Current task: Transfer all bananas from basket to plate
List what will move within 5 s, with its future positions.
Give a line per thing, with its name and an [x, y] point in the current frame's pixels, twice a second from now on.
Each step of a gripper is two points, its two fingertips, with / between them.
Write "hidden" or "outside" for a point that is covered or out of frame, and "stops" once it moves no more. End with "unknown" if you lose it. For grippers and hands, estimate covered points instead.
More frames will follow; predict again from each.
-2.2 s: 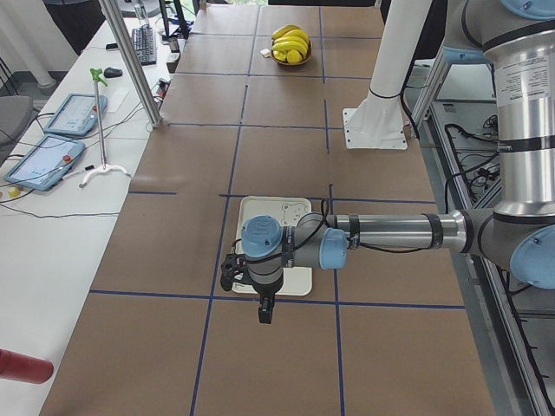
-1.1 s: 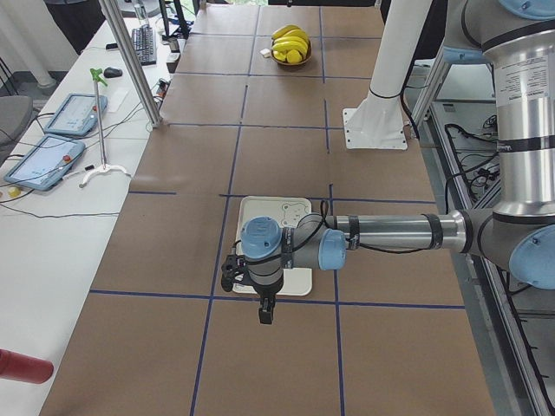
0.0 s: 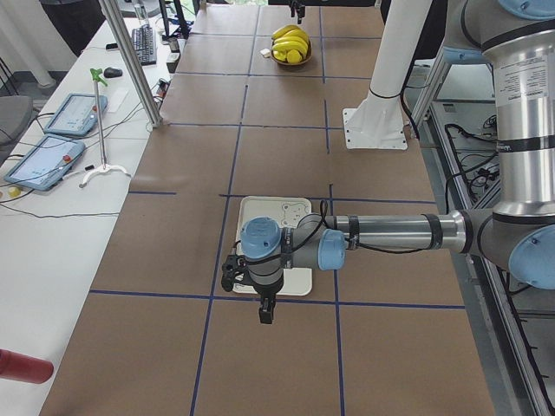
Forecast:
yellow banana: [286, 32] [286, 32] [286, 32] [286, 32] [286, 32] [285, 33] [284, 33] [283, 31] [281, 28] [274, 19] [267, 11]
robot's left gripper: [270, 318]/[274, 287] [270, 318]/[274, 287] [270, 318]/[274, 287] [270, 318]/[274, 287] [269, 318]/[274, 287] [269, 318]/[274, 287] [270, 318]/[274, 287] [270, 318]/[274, 287] [270, 318]/[274, 287] [269, 316]/[273, 285] [259, 295]/[267, 266]
robot's right gripper: [299, 26]/[293, 19] [298, 30]/[292, 23] [297, 31]/[291, 25] [297, 33]/[291, 26] [296, 34]/[291, 28] [296, 34]/[292, 30] [296, 35]/[292, 31] [294, 36]/[291, 33] [294, 31]/[291, 28] [293, 17]/[291, 14] [282, 9]/[280, 8]

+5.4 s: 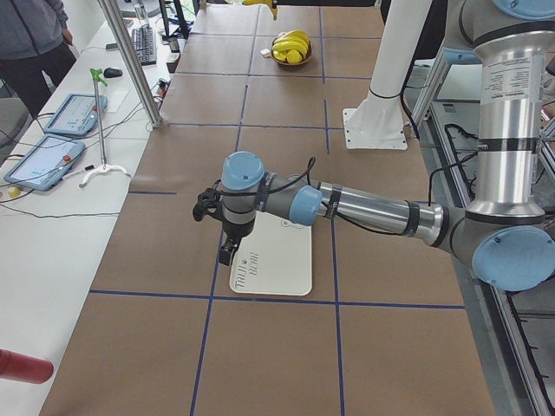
yellow banana: [261, 3] [261, 23] [261, 42] [262, 58] [263, 71] [263, 77] [262, 82] [262, 86] stops
robot's left gripper: [225, 258]/[240, 233] [223, 216]/[233, 191] [235, 175]/[244, 153] [246, 143]/[251, 121] [248, 121]/[250, 99] [257, 106]/[256, 83] [259, 97]/[257, 76] [257, 98]/[254, 77] [259, 98]/[257, 80] [259, 95]/[258, 83] [259, 94]/[258, 86]
robot's right gripper: [273, 12]/[271, 11] [269, 32]/[268, 31] [274, 55]/[273, 54] [275, 65]/[273, 64] [275, 79]/[273, 79] [276, 88]/[275, 88] [278, 97]/[276, 97] stops

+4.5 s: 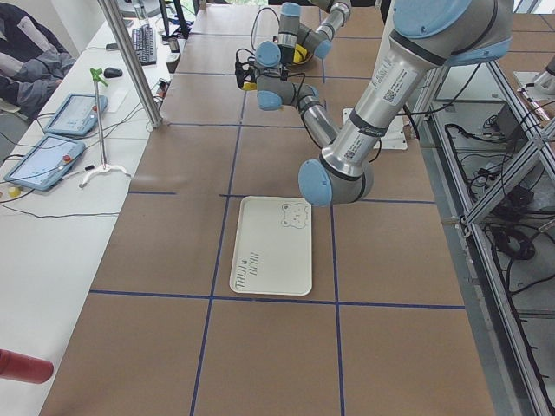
yellow banana: [263, 88] [263, 89] [262, 92] [259, 98] [246, 118] [246, 153] [248, 193] [254, 227] [259, 249] [260, 260] [262, 272]
robot's left gripper: [259, 95]/[258, 83] [259, 94]/[258, 86] [259, 94]/[258, 87] [256, 102]/[255, 94] [241, 122]/[239, 115] [230, 145]/[227, 137] [240, 202]/[237, 194] [251, 248]/[248, 240] [257, 272]/[253, 264] [260, 281]/[254, 264] [249, 268]/[244, 242]
robot's right gripper: [280, 98]/[278, 99] [279, 99]/[278, 99] [280, 95]/[278, 96] [277, 91]/[275, 92] [276, 84]/[276, 83] [274, 71]/[275, 66] [280, 51]/[278, 42] [283, 40]/[279, 31] [283, 38]/[279, 29] [283, 38]/[279, 29] [284, 30]/[280, 21]

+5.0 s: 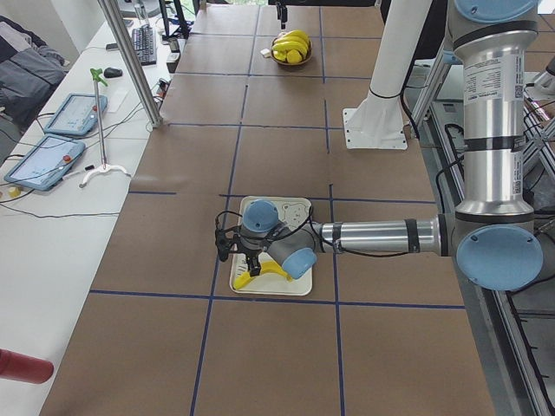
yellow banana: [294, 36] [294, 36] [294, 36] [294, 36] [294, 36] [294, 35] [293, 32] [292, 29] [282, 27] [272, 24] [262, 21]
robot's left gripper: [249, 267]/[244, 241] [243, 248]/[241, 222] [244, 247]/[241, 221] [244, 247]/[242, 221] [244, 247]/[242, 221] [244, 248]/[242, 221] [244, 248]/[242, 222] [244, 248]/[241, 221] [244, 246]/[241, 219] [245, 236]/[244, 210] [237, 213]/[238, 187]
robot's right gripper: [284, 30]/[280, 21] [294, 26]/[290, 18] [299, 30]/[295, 24] [301, 33]/[297, 29] [299, 37]/[295, 33] [299, 40]/[296, 38] [300, 40]/[298, 39] [297, 32]/[295, 31] [291, 22]/[289, 21] [279, 17]/[278, 16] [269, 24]/[268, 23]

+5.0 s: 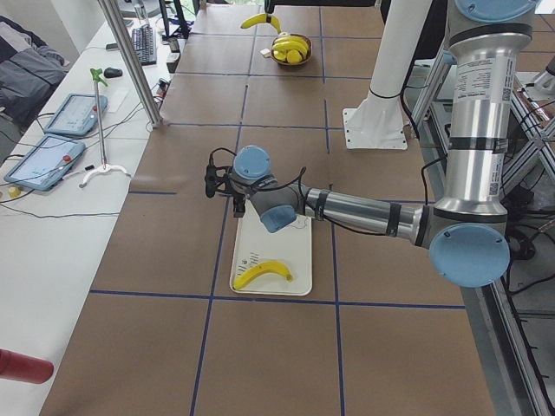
yellow banana: [262, 21] [262, 41] [262, 60] [267, 70] [272, 76] [273, 78] [274, 79] [274, 80] [274, 80] [274, 80] [273, 85]
robot's left gripper: [236, 212]/[237, 185] [229, 167]/[227, 142] [238, 134]/[232, 111] [248, 112]/[240, 90] [255, 100]/[246, 80] [261, 90]/[250, 70] [264, 90]/[253, 72] [263, 89]/[254, 74] [262, 88]/[254, 76] [261, 86]/[256, 78] [260, 89]/[256, 81]
robot's right gripper: [269, 24]/[267, 24] [263, 45]/[262, 44] [266, 66]/[265, 65] [273, 76]/[272, 76] [279, 83]/[277, 83] [280, 84]/[279, 84] [281, 85]/[280, 85] [281, 85]/[280, 85] [282, 85]/[280, 85] [281, 84]/[280, 84] [280, 79]/[279, 81]

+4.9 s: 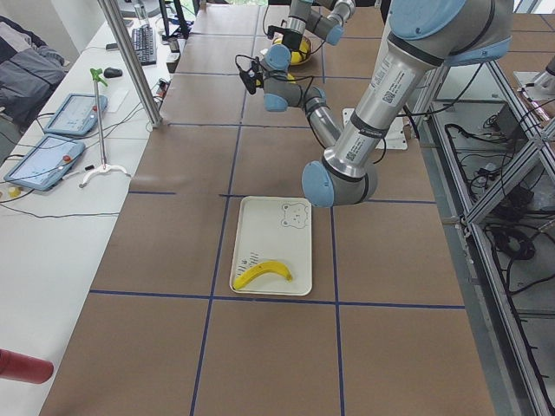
yellow banana: [274, 81] [268, 99] [262, 117] [260, 140] [264, 169] [264, 195] [260, 220] [256, 244] [256, 253] [257, 258] [257, 258]
robot's left gripper: [260, 88]/[256, 80] [257, 98]/[252, 90] [242, 121]/[237, 113] [248, 149]/[244, 142] [251, 186]/[248, 178] [253, 207]/[248, 199] [250, 243]/[243, 236] [242, 261]/[234, 254] [240, 269]/[232, 262] [242, 270]/[230, 256] [245, 253]/[231, 232]
robot's right gripper: [281, 80]/[280, 82] [275, 76]/[276, 77] [271, 67]/[273, 68] [267, 66]/[269, 61] [274, 56]/[272, 47] [275, 38]/[271, 30] [276, 32]/[271, 24] [276, 32]/[271, 23] [276, 32]/[271, 23] stops

